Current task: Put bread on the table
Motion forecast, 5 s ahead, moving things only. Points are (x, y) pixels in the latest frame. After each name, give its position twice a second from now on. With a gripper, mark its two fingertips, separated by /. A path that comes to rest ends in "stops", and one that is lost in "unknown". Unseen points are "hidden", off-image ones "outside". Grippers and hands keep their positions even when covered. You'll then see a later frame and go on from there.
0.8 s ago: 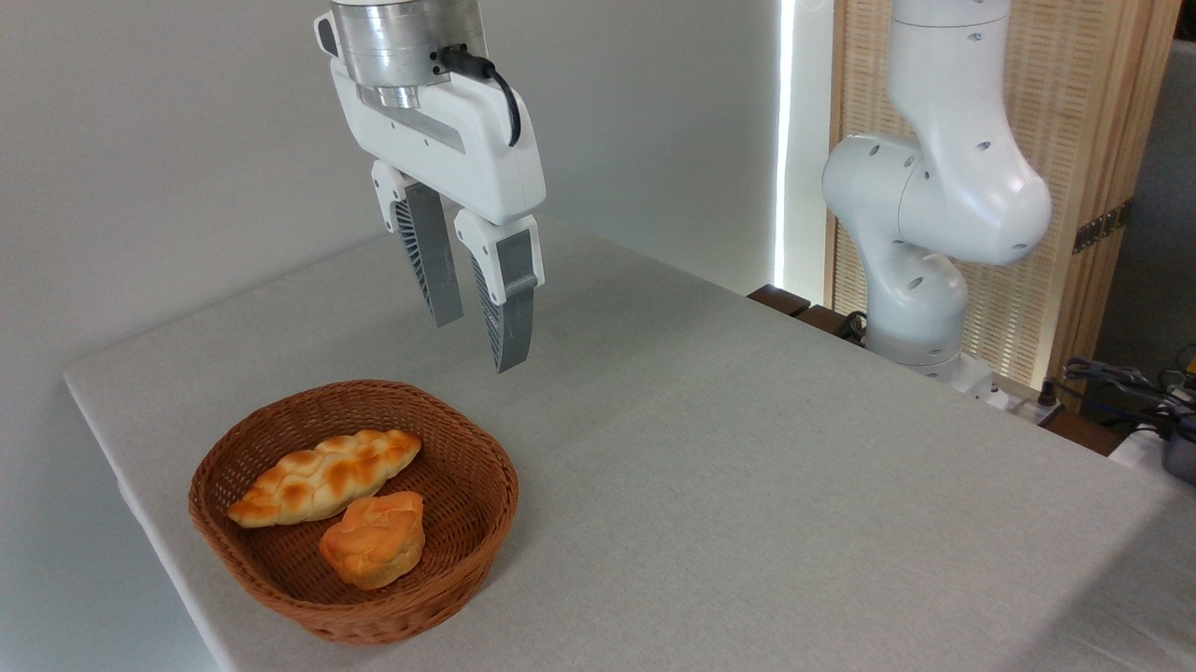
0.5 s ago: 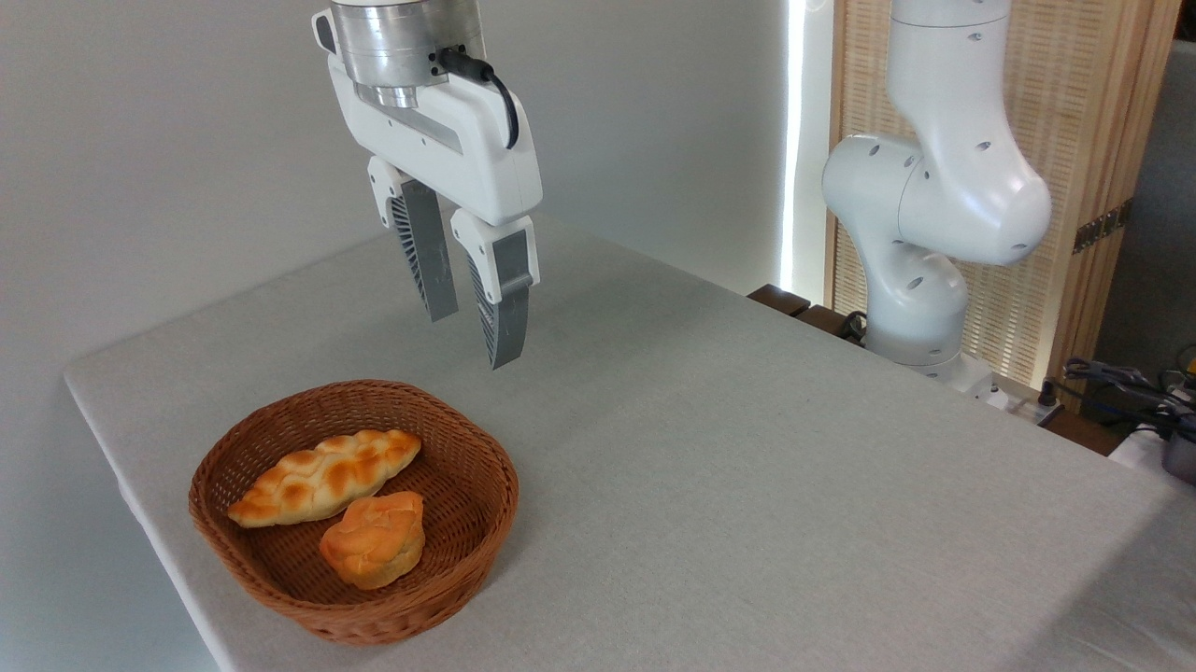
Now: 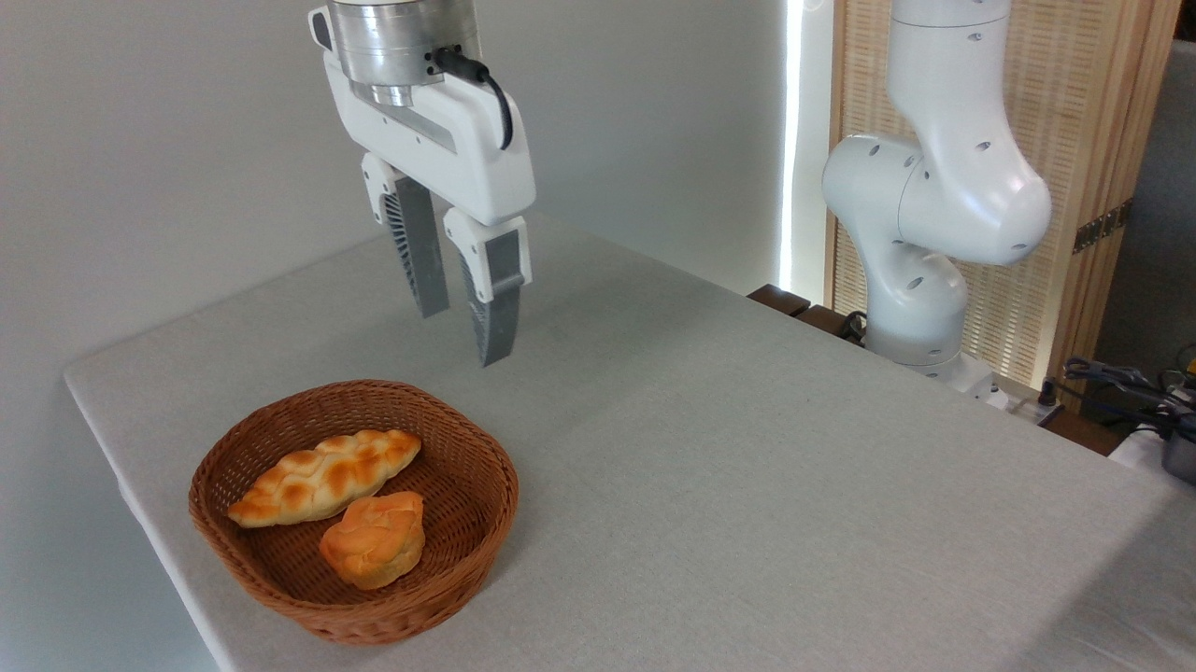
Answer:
round orange bread roll: (374, 539) (374, 539) (375, 544) (374, 542) (367, 518) (395, 468) (504, 418) (613, 455) (643, 502) stops
robot gripper: (428, 315)/(490, 364) (329, 409)/(376, 465) (353, 475)/(394, 529) (371, 524)/(406, 572) (367, 502)/(391, 532) (397, 453)/(412, 470) (504, 408)/(514, 419) (595, 425)/(606, 444) (592, 426)/(609, 461) (463, 343)/(516, 390) (417, 309)/(483, 360)

